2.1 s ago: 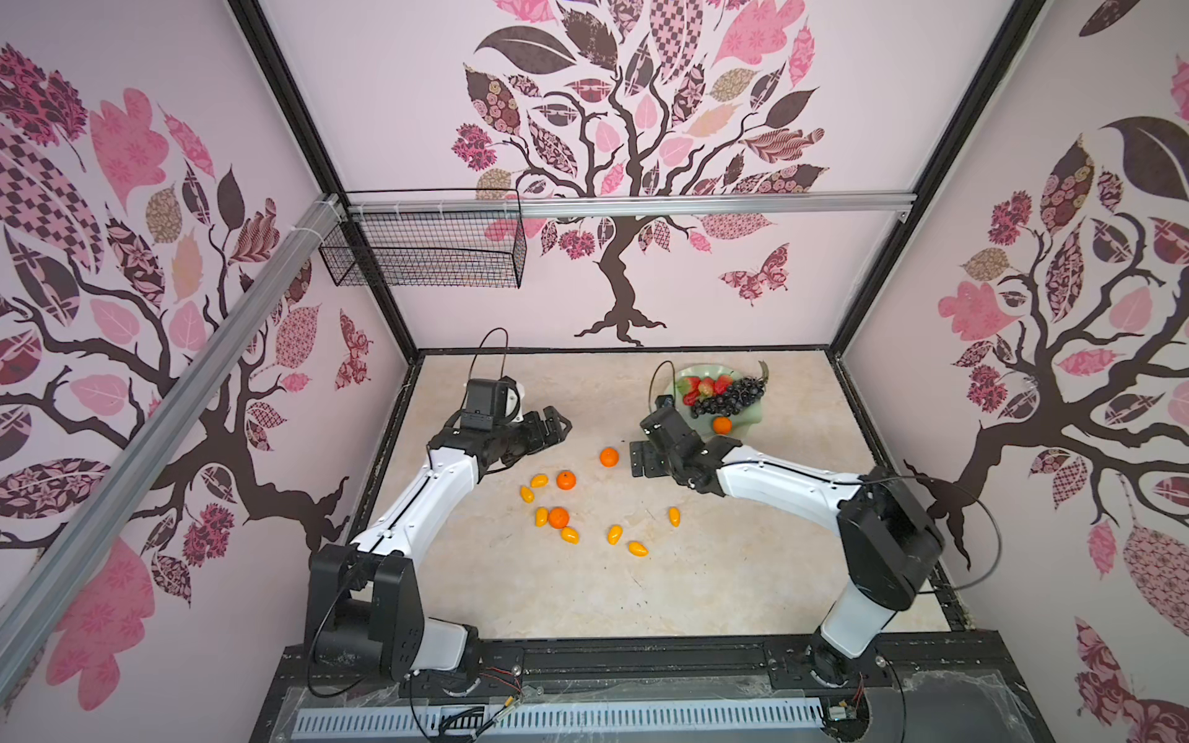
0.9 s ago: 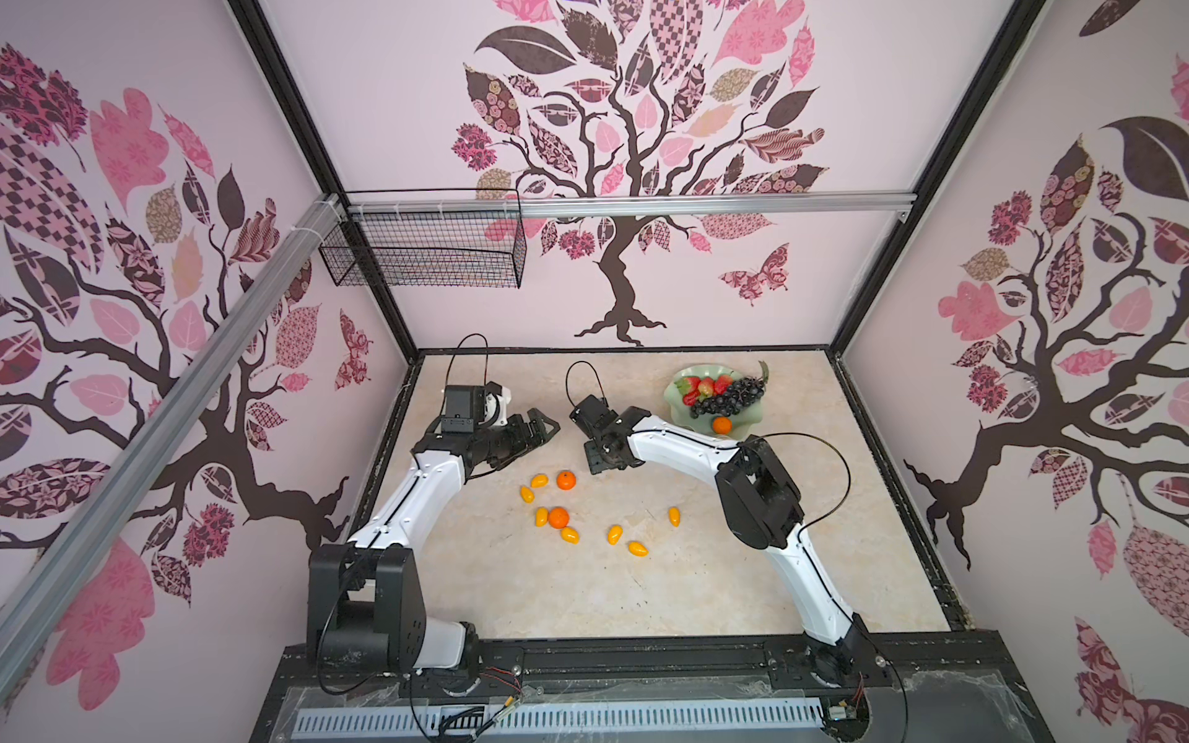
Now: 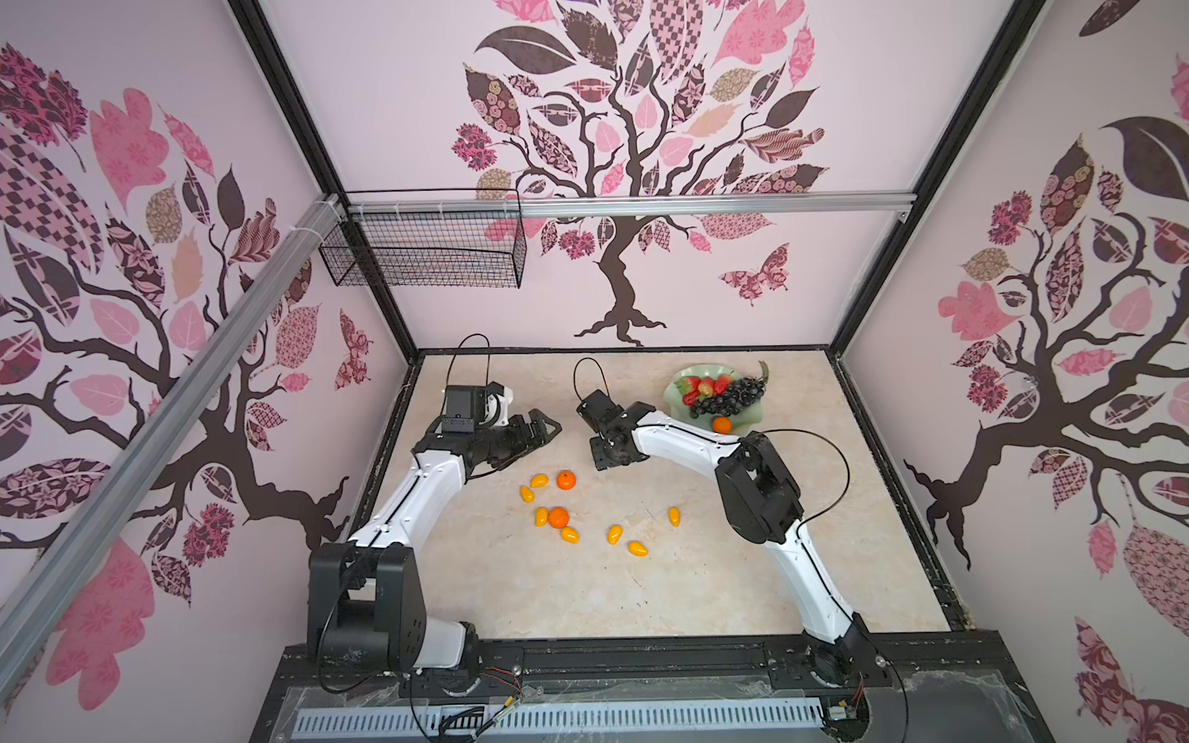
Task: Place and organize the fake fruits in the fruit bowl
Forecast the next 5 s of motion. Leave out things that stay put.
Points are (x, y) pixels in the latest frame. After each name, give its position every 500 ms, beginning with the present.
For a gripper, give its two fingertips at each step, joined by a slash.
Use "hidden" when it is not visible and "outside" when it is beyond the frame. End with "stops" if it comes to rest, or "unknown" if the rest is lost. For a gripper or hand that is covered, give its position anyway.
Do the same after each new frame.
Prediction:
robot's left gripper: (529, 447)/(560, 428) (531, 448)/(563, 429) (586, 462)/(622, 455) (638, 451)/(677, 449) (648, 430)/(686, 425) (639, 419)/(672, 406) (636, 419)/(669, 406) (617, 414)/(651, 401) (549, 391)/(576, 366) (512, 383)/(542, 356) (487, 404)/(519, 377)
robot's right gripper: (603, 458)/(623, 453) (604, 459)/(623, 455) (654, 442)/(672, 442) (719, 432)/(737, 437) (710, 414)/(727, 417) (704, 416)/(720, 419) (700, 417)/(721, 420) (697, 412)/(720, 417) (631, 424)/(656, 424) (569, 447)/(592, 445) (553, 468)/(578, 464)

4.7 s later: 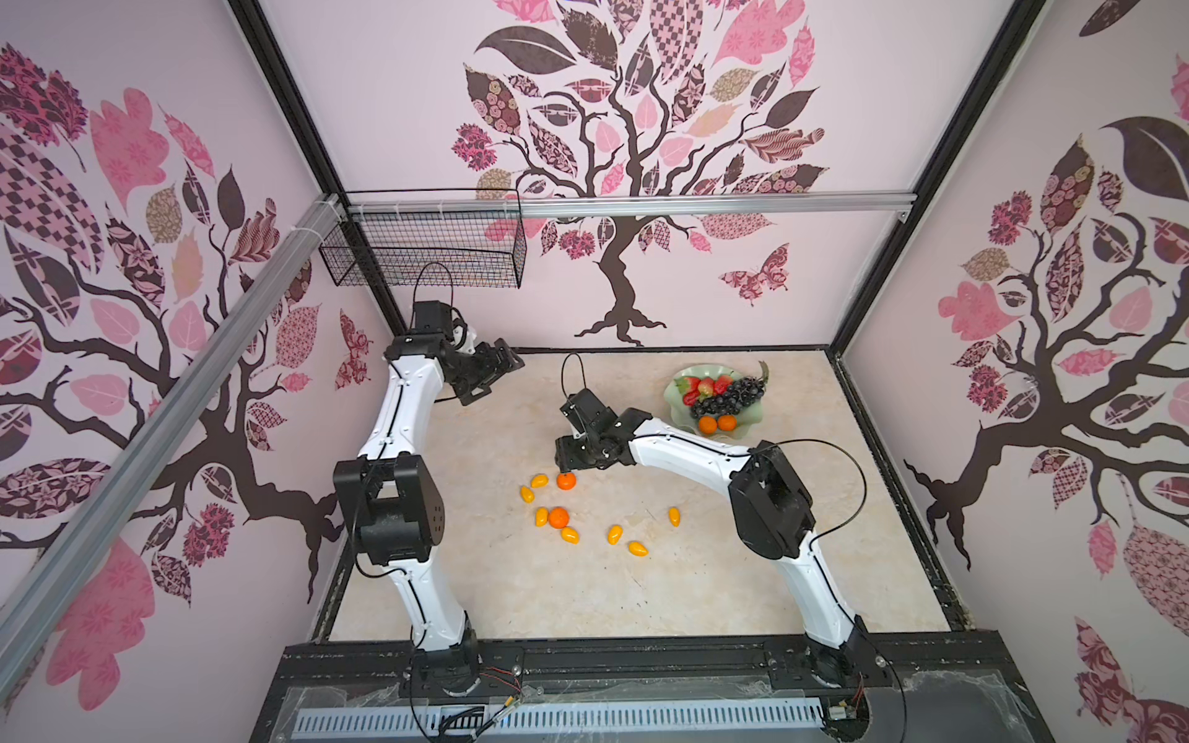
round orange: (565, 479) (565, 479) (565, 479) (565, 479) (605, 464) (663, 437) hidden hidden hidden (738, 416) (738, 416)
robot's left gripper: (489, 388)/(521, 363) (489, 404)/(520, 377) (488, 404)/(518, 378) (489, 406)/(517, 378) (522, 409)/(550, 384) (569, 399)/(598, 382) (629, 414)/(667, 419) (638, 422)/(676, 433) (637, 407)/(675, 420) (636, 409)/(674, 421) (617, 403)/(657, 413)
robot's right gripper: (557, 459)/(581, 456) (551, 473)/(576, 469) (551, 482)/(574, 477) (555, 484)/(572, 480) (581, 478)/(598, 476) (662, 432)/(678, 436) (713, 415)/(730, 420) (733, 398)/(750, 400) (736, 408)/(753, 408) (734, 408)/(757, 408) (725, 410)/(751, 411)

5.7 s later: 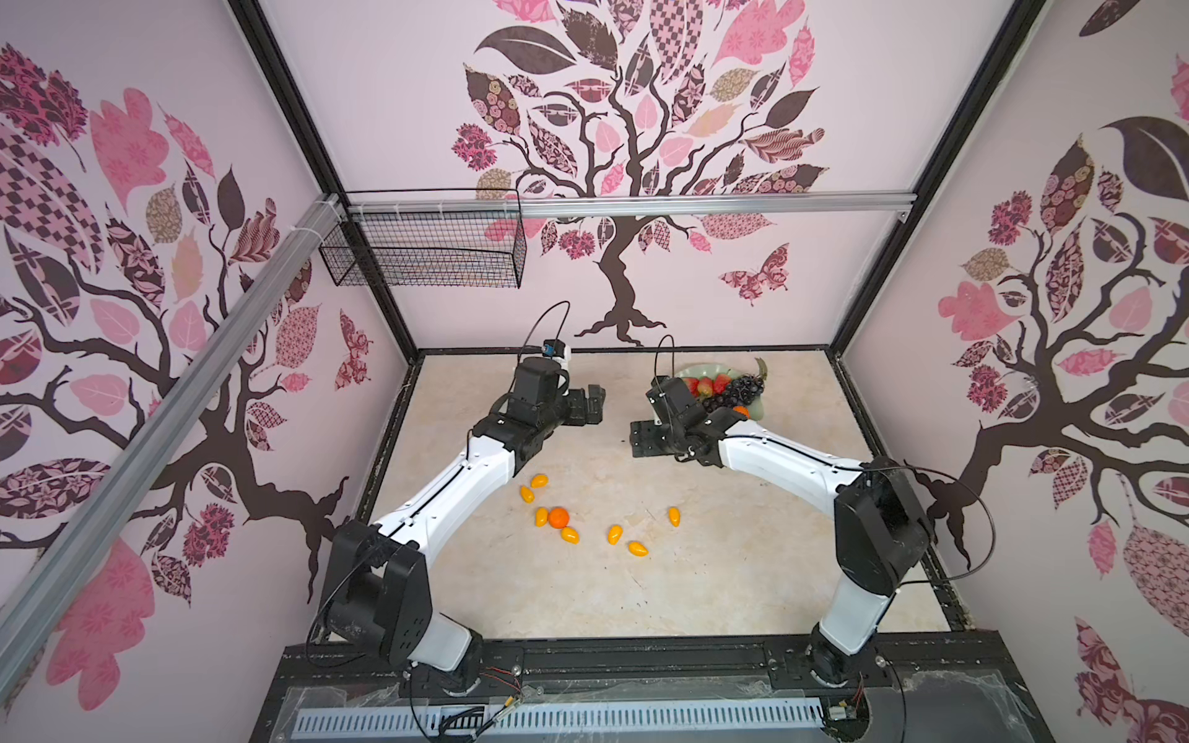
round orange: (557, 518) (557, 518) (557, 518) (557, 518) (557, 518) (557, 518) (557, 518) (586, 500) (641, 457) hidden hidden
robot's left gripper: (559, 392)/(603, 392) (506, 393)/(545, 375) (491, 398)/(520, 369) (495, 406)/(518, 374) (495, 406)/(518, 374) (497, 407)/(520, 375) (498, 407)/(521, 376) (520, 410)/(546, 383) (571, 408)/(599, 389) (615, 410)/(646, 397) (633, 415)/(670, 412)
robot's right gripper: (632, 438)/(666, 436) (566, 481)/(593, 471) (548, 519)/(572, 503) (546, 529)/(569, 514) (546, 528)/(568, 514) (548, 529)/(567, 516) (551, 524)/(566, 515) (577, 506)/(593, 501) (632, 460)/(647, 459) (684, 424)/(699, 427) (702, 410)/(719, 414)

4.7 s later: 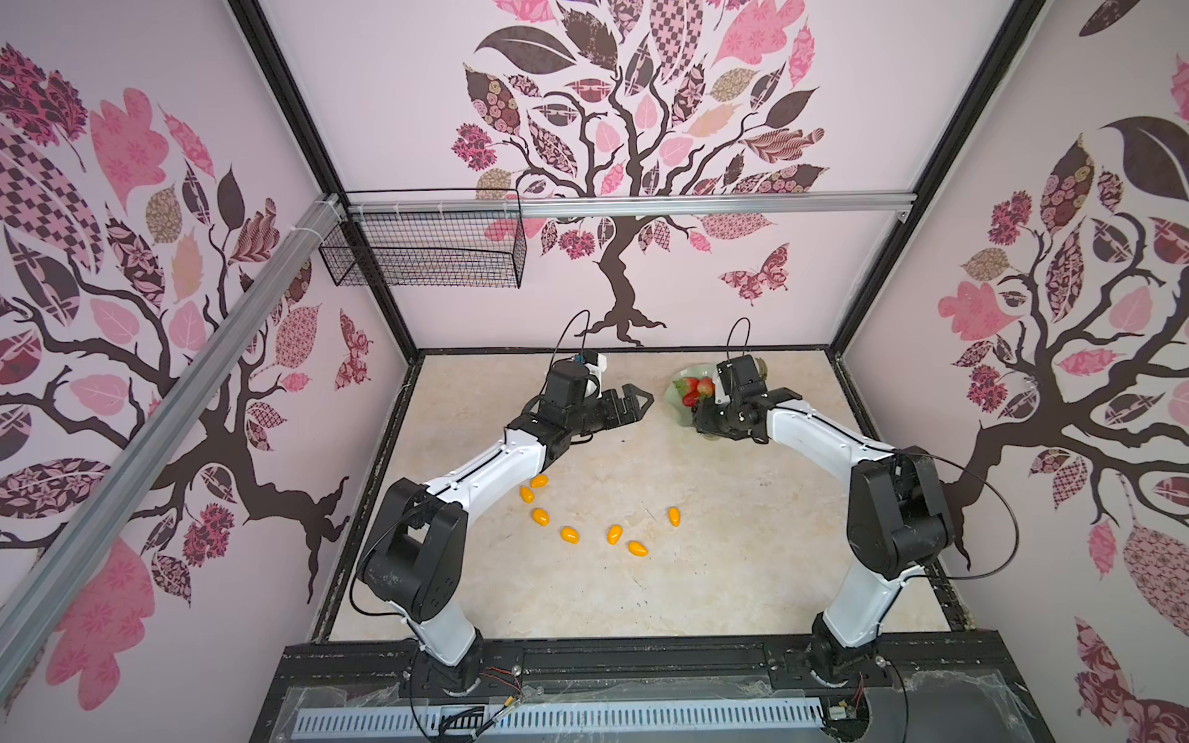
robot's left gripper: (619, 410)/(652, 398) (636, 416)/(674, 416) (633, 416)/(672, 418) (632, 419)/(670, 422) (628, 424)/(667, 429) (629, 429)/(666, 445) (614, 431)/(639, 452) (623, 441)/(642, 472) (628, 442)/(645, 477) (629, 446)/(646, 480) (625, 433)/(648, 464)
robot's right gripper: (694, 421)/(710, 424) (706, 415)/(723, 419) (713, 425)/(732, 430) (710, 423)/(731, 429) (715, 423)/(738, 428) (677, 472)/(701, 473) (669, 505)/(690, 506) (667, 514)/(685, 514) (671, 518)/(687, 518) (671, 516)/(684, 516) (675, 503)/(686, 503)

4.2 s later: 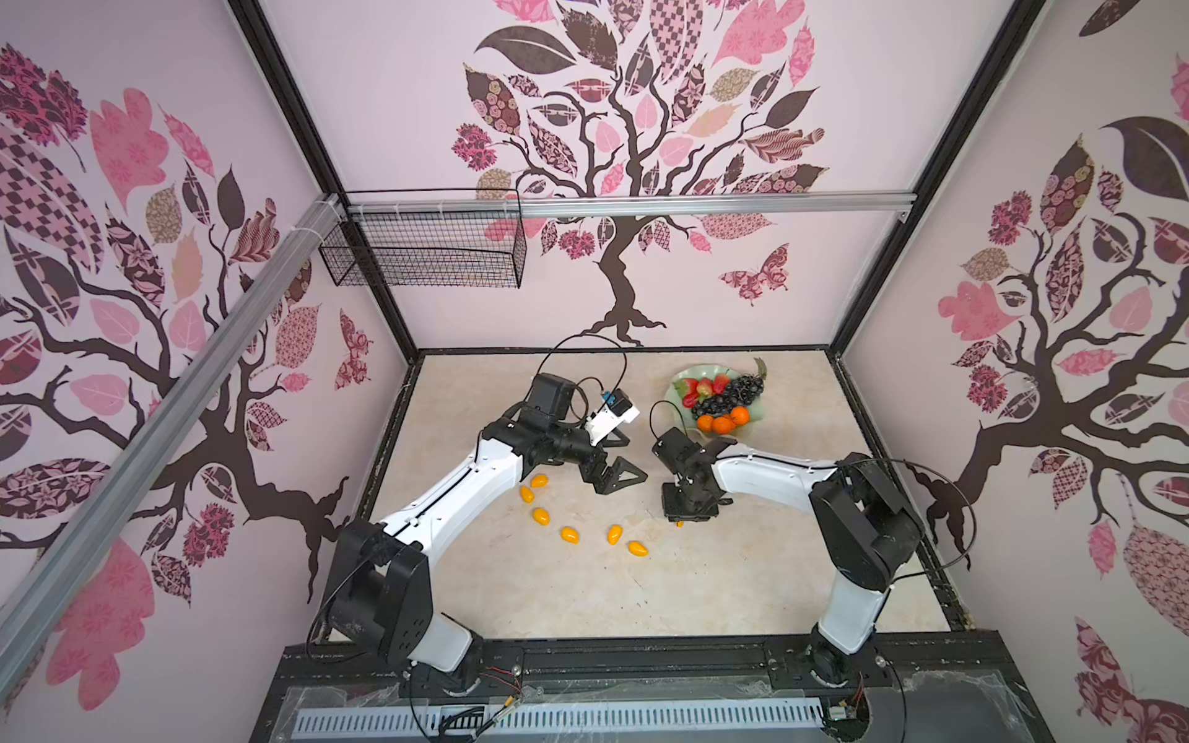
small yellow oval fruit: (678, 518) hidden hidden hidden hidden hidden (689, 420) (689, 421) hidden hidden (689, 422)
robot's left gripper: (629, 444)/(645, 478) (629, 445)/(647, 477) (622, 425)/(649, 453) (628, 403)/(663, 427) (623, 404)/(661, 421) (626, 407)/(664, 412) (624, 405)/(656, 396) (622, 403)/(655, 399) (635, 408)/(658, 428) (628, 445)/(633, 491) (630, 478)/(625, 526)
robot's right gripper: (672, 518)/(687, 518) (673, 513)/(684, 513) (679, 480)/(690, 481) (711, 439)/(721, 442) (705, 412)/(714, 414) (690, 406)/(699, 408) (684, 417)/(696, 419) (682, 414)/(698, 416) (676, 429)/(692, 431) (654, 490)/(670, 489) (636, 540)/(652, 535)

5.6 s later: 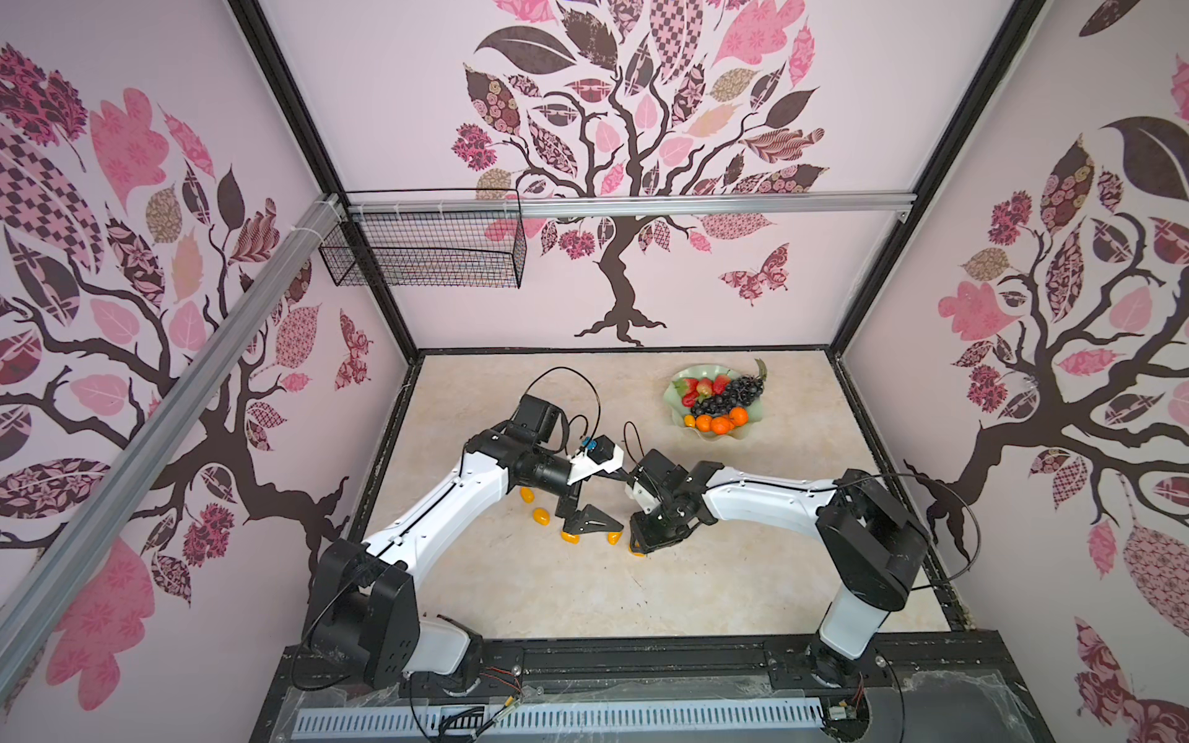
small yellow oval fruit: (637, 548) (637, 548) (637, 548) (640, 545) (671, 498) (700, 446) hidden hidden (699, 420) stops
robot's left gripper: (628, 480)/(622, 528) (628, 481)/(622, 529) (628, 482)/(621, 530) (628, 484)/(621, 530) (639, 465)/(640, 512) (648, 434)/(670, 471) (638, 417)/(670, 438) (636, 418)/(669, 436) (635, 421)/(669, 440) (640, 420)/(671, 443) (652, 437)/(668, 479)
robot's right gripper: (632, 550)/(647, 546) (632, 554)/(646, 549) (633, 552)/(646, 548) (636, 551)/(646, 548) (661, 498)/(671, 498) (699, 440)/(708, 443) (702, 412)/(711, 415) (696, 415)/(705, 417) (693, 419)/(703, 421) (692, 419)/(705, 422) (702, 405)/(716, 409)

